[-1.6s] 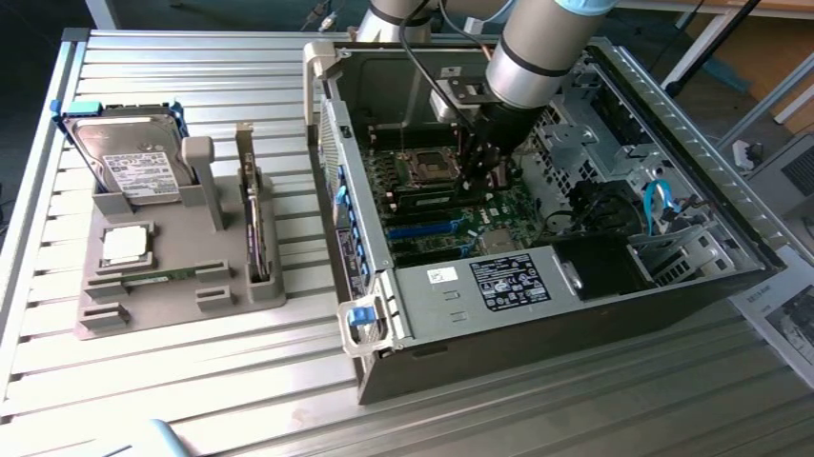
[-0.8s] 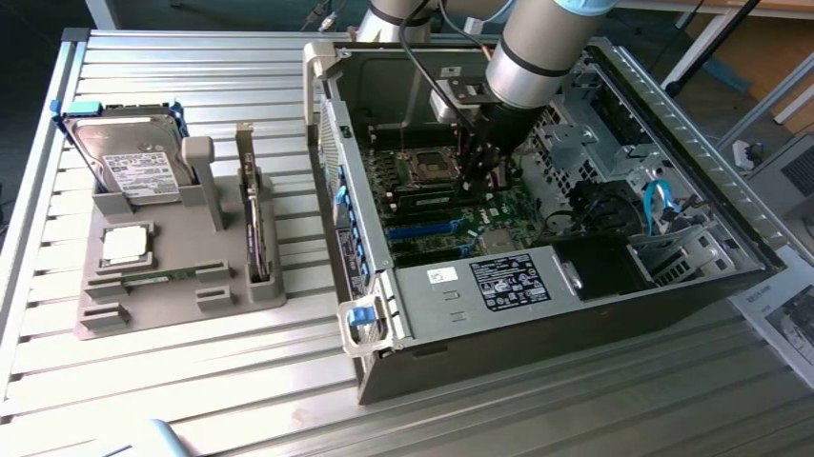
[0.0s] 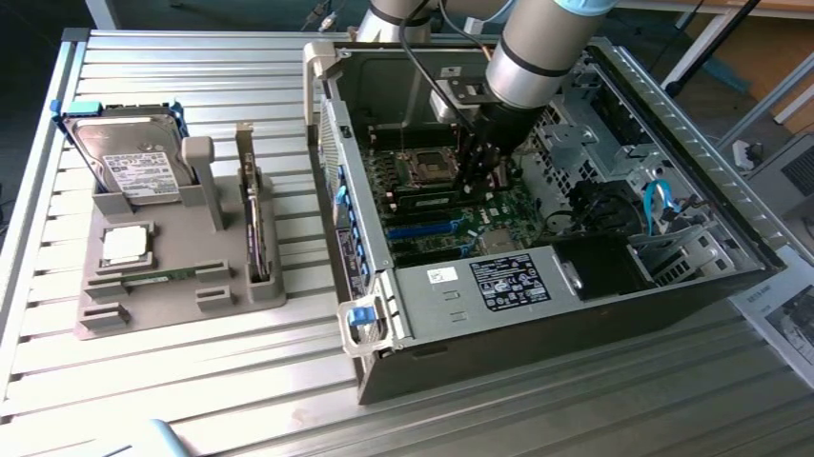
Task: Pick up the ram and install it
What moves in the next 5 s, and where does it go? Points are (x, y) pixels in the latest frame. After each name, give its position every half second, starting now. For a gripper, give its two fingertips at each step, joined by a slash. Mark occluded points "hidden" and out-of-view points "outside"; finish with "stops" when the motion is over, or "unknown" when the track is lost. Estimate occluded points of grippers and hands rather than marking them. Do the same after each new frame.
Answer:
black robot gripper: (460, 196)/(458, 190) (462, 191)/(459, 186) (466, 184)/(463, 179) (472, 178)/(469, 173) (477, 171)/(474, 166) (482, 165)/(478, 160) (486, 159)/(483, 154) (491, 153)/(487, 148) stops

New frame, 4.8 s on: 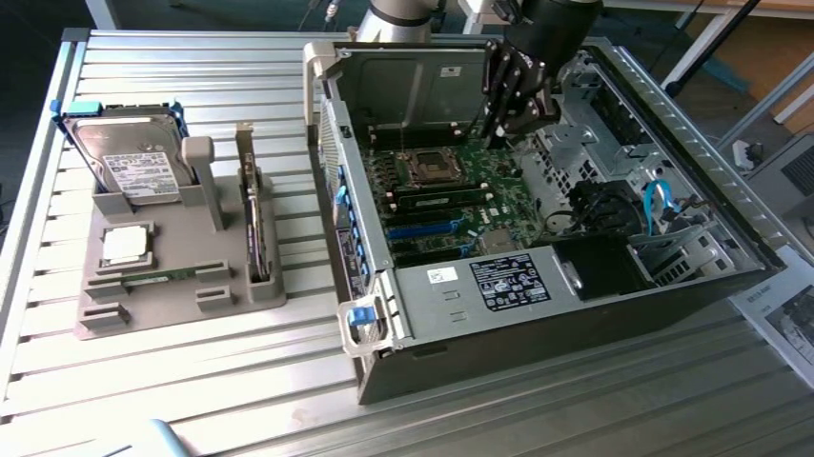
black robot gripper: (493, 149)/(490, 143) (493, 148)/(490, 143) (493, 147)/(490, 142) (493, 146)/(490, 141) (493, 144)/(490, 140) (493, 143)/(490, 140) (493, 143)/(490, 140) (505, 143)/(502, 139) (517, 143)/(513, 139) (526, 142)/(523, 139) (526, 144)/(522, 140)

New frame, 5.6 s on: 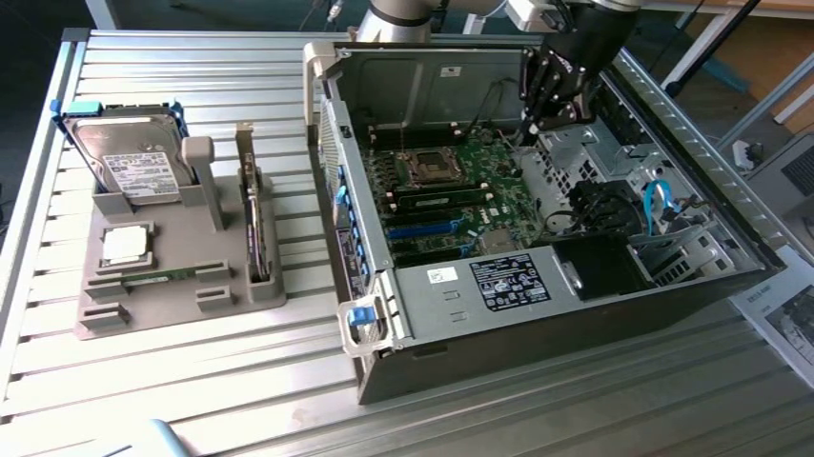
black robot gripper: (525, 146)/(521, 142) (522, 151)/(518, 147) (520, 155)/(516, 151) (518, 159)/(514, 155) (516, 161)/(513, 157) (515, 164)/(512, 161) (514, 168)/(510, 164) (512, 172)/(508, 169) (511, 176)/(507, 172) stops

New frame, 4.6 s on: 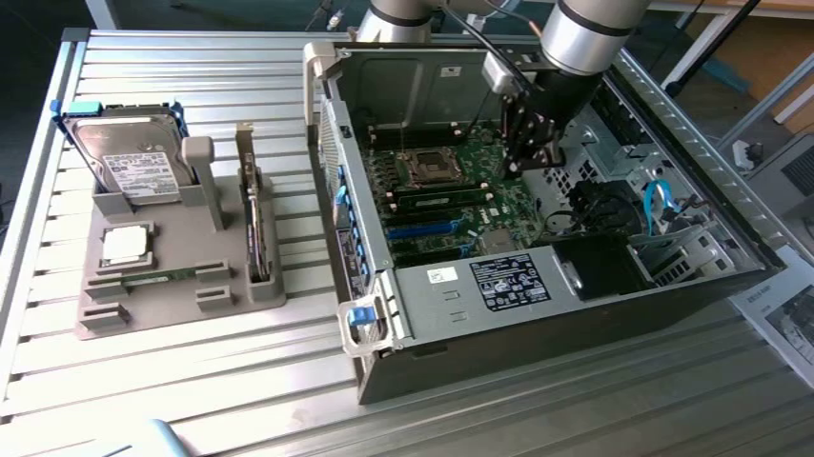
black robot gripper: (509, 179)/(505, 175) (507, 180)/(504, 176) (500, 181)/(497, 177) (496, 182)/(492, 178) (495, 183)/(491, 179) (494, 183)/(490, 179) (493, 184)/(490, 180) (492, 186)/(488, 182) stops

